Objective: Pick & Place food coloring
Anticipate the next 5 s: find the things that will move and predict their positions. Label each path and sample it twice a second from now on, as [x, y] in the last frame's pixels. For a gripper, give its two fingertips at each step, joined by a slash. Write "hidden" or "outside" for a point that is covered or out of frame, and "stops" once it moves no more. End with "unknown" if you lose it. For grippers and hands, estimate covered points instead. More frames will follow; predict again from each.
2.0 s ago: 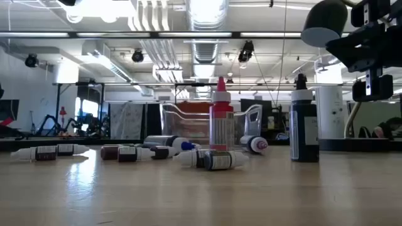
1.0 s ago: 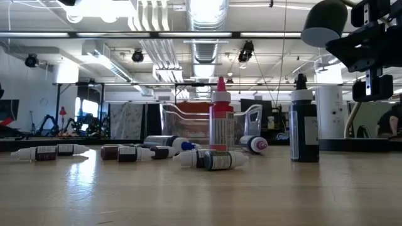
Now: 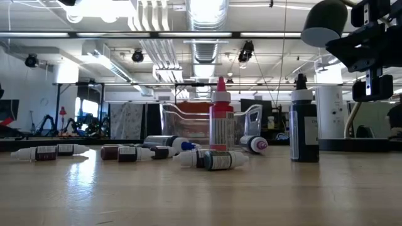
robot's right gripper: [326, 48]/[326, 48] [326, 48]/[326, 48] [325, 49]/[325, 49] [323, 26]/[323, 26] [323, 25]/[323, 25] [330, 17]/[330, 17] outside outside [313, 11]/[313, 11] outside outside

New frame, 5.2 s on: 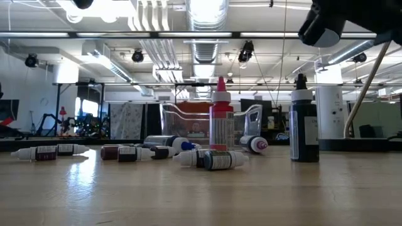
large black food coloring bottle: [304, 124] [304, 124] [304, 124] [304, 124] [304, 124] [304, 124] [304, 124] [304, 124] [304, 124] [290, 118] [252, 73]
robot's left gripper: outside outside [126, 4]/[126, 4] [131, 12]/[131, 12] [136, 14]/[136, 14] stops
robot's right gripper: outside [347, 63]/[347, 63] [381, 73]/[381, 73] [398, 114]/outside [360, 118]/[351, 124] [338, 105]/[325, 110] [320, 93]/[302, 99] [302, 100]/[289, 106] [301, 104]/[295, 108] [286, 102]/[286, 105] [249, 58]/[253, 61]

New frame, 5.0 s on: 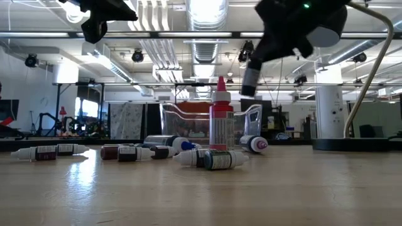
large black food coloring bottle: [252, 73] [245, 101] [242, 116] [242, 122] [242, 126] stops
large purple food coloring bottle: [254, 144] [254, 144] [254, 144] [255, 144] [256, 144] [256, 144] [255, 144] [255, 144] [256, 142] [256, 140] [243, 103]
robot's left gripper: [137, 16]/[137, 16] [137, 18]/[137, 18] [136, 20]/[136, 20] [136, 21]/[136, 21] [136, 22]/[136, 22] [114, 38]/[114, 38] [94, 35]/[94, 35] [92, 36]/[92, 36] [88, 37]/[88, 37] stops
robot's right gripper: [249, 58]/[253, 61] [231, 86]/[236, 86] [239, 106]/[248, 106] [243, 96]/[255, 97] [264, 94]/[274, 97] [268, 141]/[283, 146] [257, 130]/[274, 132] [243, 136]/[270, 141] [249, 155]/[269, 156] [250, 147]/[261, 148] [238, 112]/[248, 114]

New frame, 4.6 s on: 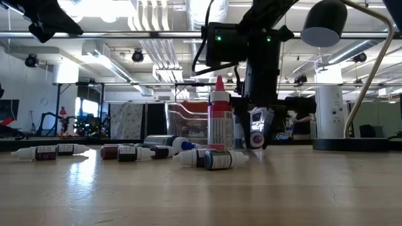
large purple food coloring bottle: [256, 139] [240, 94] [212, 76] [190, 60] [191, 53] [197, 40] [193, 63] [186, 58] [187, 50] [214, 48] [212, 47]
robot's right gripper: [249, 147]/[262, 148] [231, 94]/[240, 98] [192, 62]/[197, 67] [176, 42]/[179, 49] [196, 59]/[202, 63] [206, 52]/[208, 50] [205, 65]/[201, 60] [198, 60]/[195, 55] [203, 49]/[199, 44] [227, 46]/[224, 41] [229, 50]/[226, 44]

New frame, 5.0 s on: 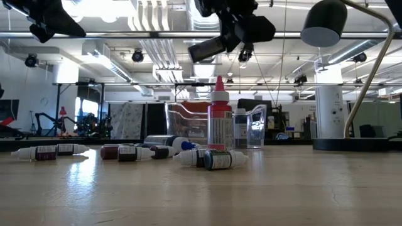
large purple food coloring bottle: [212, 47] [238, 48] [263, 48] [289, 49] [295, 60] [290, 54] [281, 40] hidden hidden hidden hidden
robot's left gripper: [90, 39]/[90, 39] [90, 39]/[90, 39] [93, 38]/[93, 38] [93, 38]/[93, 38] [93, 39]/[93, 39] [93, 39]/[93, 39] [93, 39]/[93, 39] [93, 38]/[93, 38] [94, 38]/[94, 38] [100, 32]/[100, 32] [101, 38]/[101, 38]
robot's right gripper: [229, 50]/[226, 44] [272, 62]/[278, 63] outside outside outside outside outside outside outside outside outside

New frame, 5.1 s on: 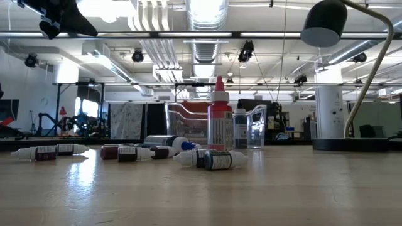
large purple food coloring bottle: hidden hidden hidden hidden hidden hidden hidden [268, 69] [217, 80] [210, 99] [211, 118]
robot's left gripper: [102, 39]/[102, 39] [107, 46]/[107, 46] [108, 48]/[108, 48] [108, 48]/[108, 48] [108, 48]/[108, 48] [108, 48]/[108, 48] [109, 47]/[109, 47] stops
robot's right gripper: outside outside outside outside outside outside outside [247, 49]/[250, 50] [217, 65]/[222, 65] [203, 95]/[208, 95] [209, 106]/[216, 106]

